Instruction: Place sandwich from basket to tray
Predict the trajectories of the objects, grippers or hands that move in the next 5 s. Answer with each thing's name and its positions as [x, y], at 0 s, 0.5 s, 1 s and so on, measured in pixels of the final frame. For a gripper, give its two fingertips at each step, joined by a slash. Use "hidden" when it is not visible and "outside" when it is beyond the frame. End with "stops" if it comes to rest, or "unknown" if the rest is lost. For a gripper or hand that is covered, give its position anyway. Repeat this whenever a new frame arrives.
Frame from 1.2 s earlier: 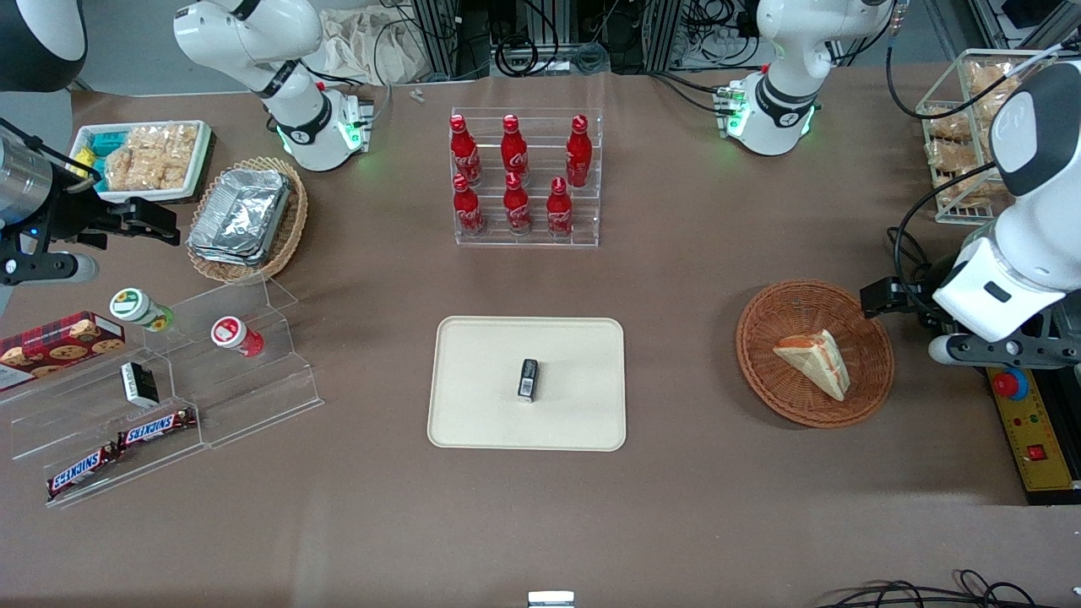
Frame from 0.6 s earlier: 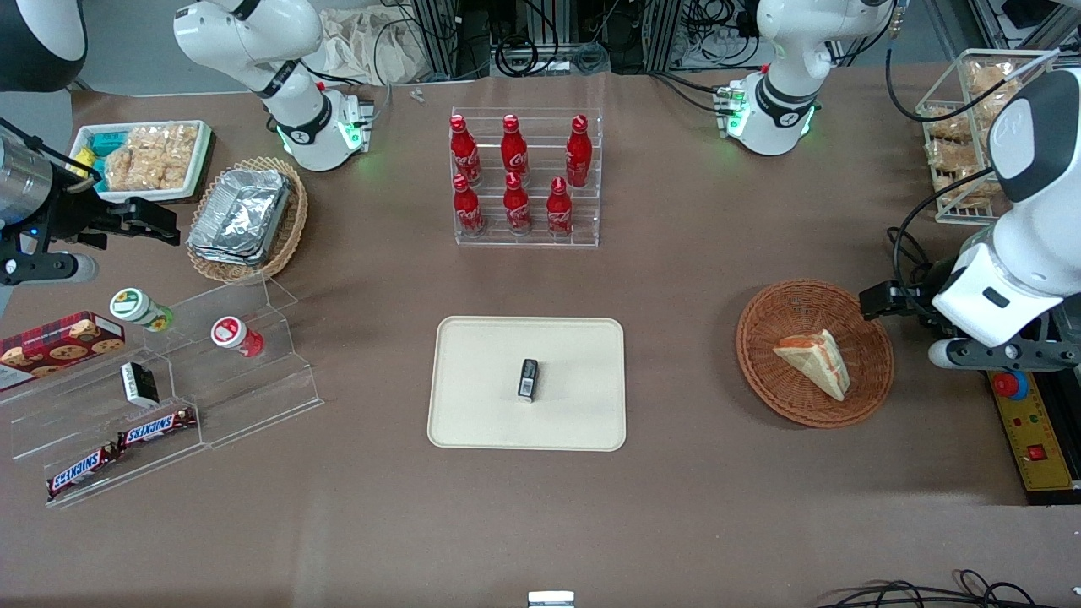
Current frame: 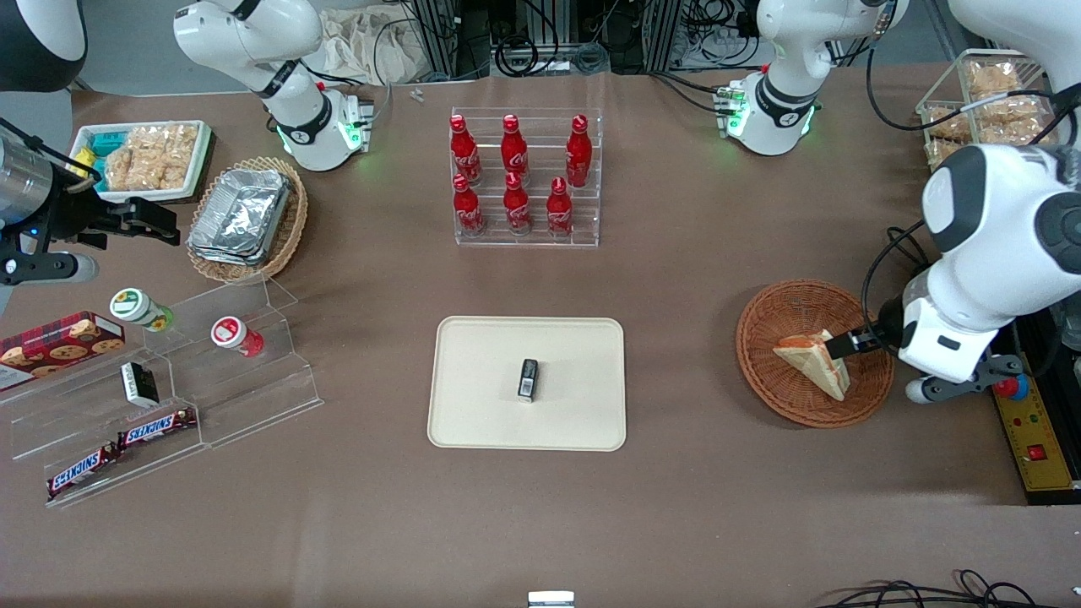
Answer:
triangular wrapped sandwich: [817, 361] [817, 361] [817, 361] [817, 361] [817, 361] [817, 361] [820, 369] [837, 371] [837, 367] [737, 380] [638, 393]
gripper: [836, 363]/[888, 345] [814, 375]/[851, 345] [812, 374]/[848, 344] [812, 372]/[845, 342] [805, 365]/[838, 335] [804, 373]/[830, 342] [814, 371]/[823, 358] [838, 373]/[843, 365] [854, 367]/[863, 360] [724, 362]/[735, 360] [628, 386]/[638, 385]

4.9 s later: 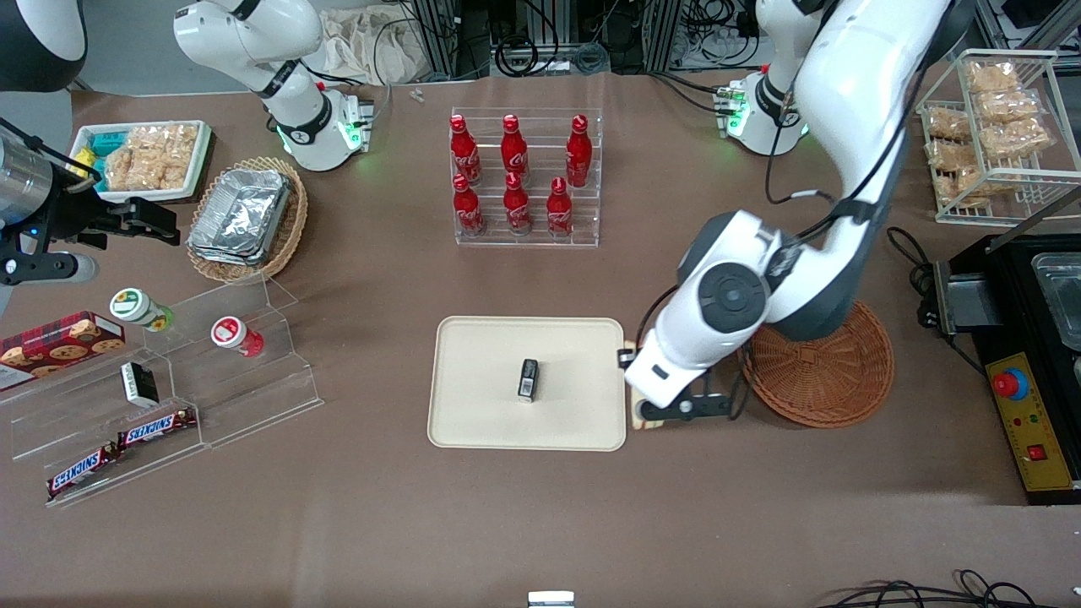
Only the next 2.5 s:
triangular wrapped sandwich: [650, 390] [604, 402] [597, 397] stops
gripper: [640, 377]/[651, 377] [604, 396]/[614, 396] [593, 391]/[604, 391] [592, 402]/[636, 395] [714, 380]/[770, 367] [824, 325]/[885, 321]

